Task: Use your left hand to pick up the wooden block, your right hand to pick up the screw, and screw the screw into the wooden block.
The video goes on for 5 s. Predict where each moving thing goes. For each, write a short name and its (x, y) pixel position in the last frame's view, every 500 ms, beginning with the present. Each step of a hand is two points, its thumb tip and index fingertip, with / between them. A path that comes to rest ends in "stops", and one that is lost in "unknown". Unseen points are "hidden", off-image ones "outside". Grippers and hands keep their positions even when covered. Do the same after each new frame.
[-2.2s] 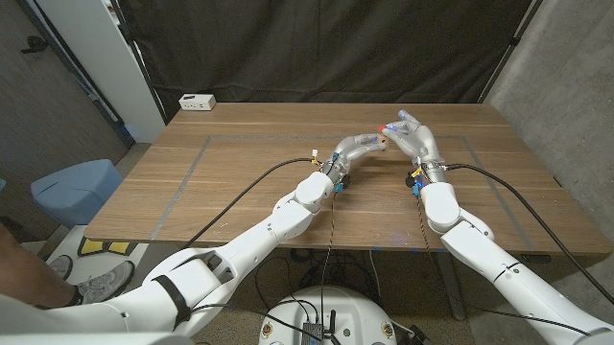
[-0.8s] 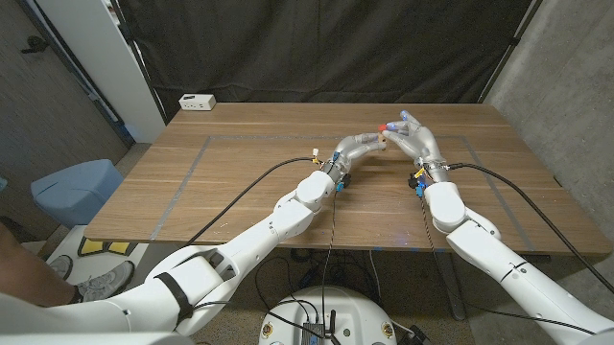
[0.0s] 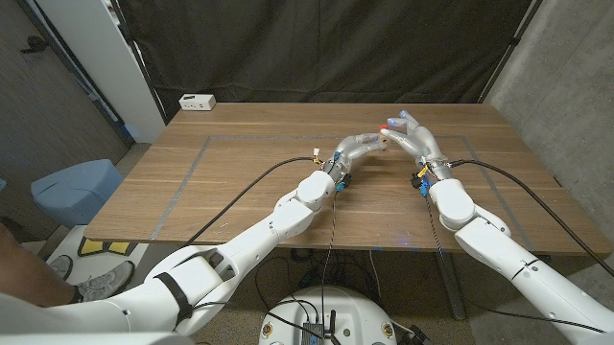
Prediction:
right robot hand: (382, 131)/(389, 122) (383, 129)/(390, 118) (384, 128)/(390, 115) (385, 126)/(390, 112) (385, 123)/(389, 107) (383, 123)/(384, 107) (383, 124)/(382, 108) (383, 126)/(380, 112) (383, 128)/(379, 115) (383, 129)/(379, 118) (383, 131)/(380, 120)

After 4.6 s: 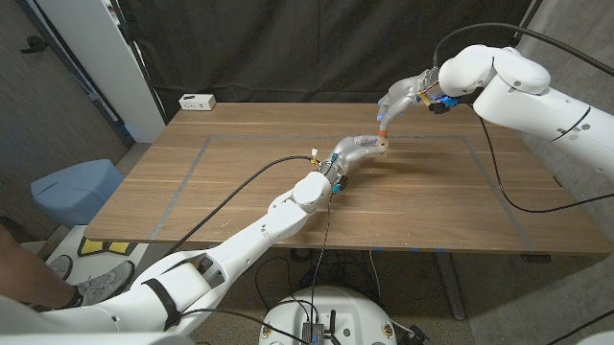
right robot hand: (383, 129)/(379, 118) (383, 131)/(380, 121) (384, 133)/(381, 124) (384, 134)/(382, 126) (385, 135)/(382, 128) (386, 134)/(382, 128) (386, 134)/(383, 129) (386, 135)/(383, 129) (386, 136)/(383, 130) stops

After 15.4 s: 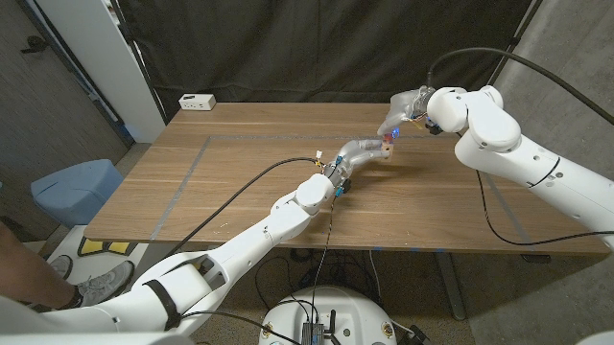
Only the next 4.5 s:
right robot hand: (379, 132)/(395, 134) (380, 134)/(396, 134) (383, 136)/(395, 133) (386, 139)/(393, 133) (388, 141)/(389, 132) (390, 142)/(388, 131) stops

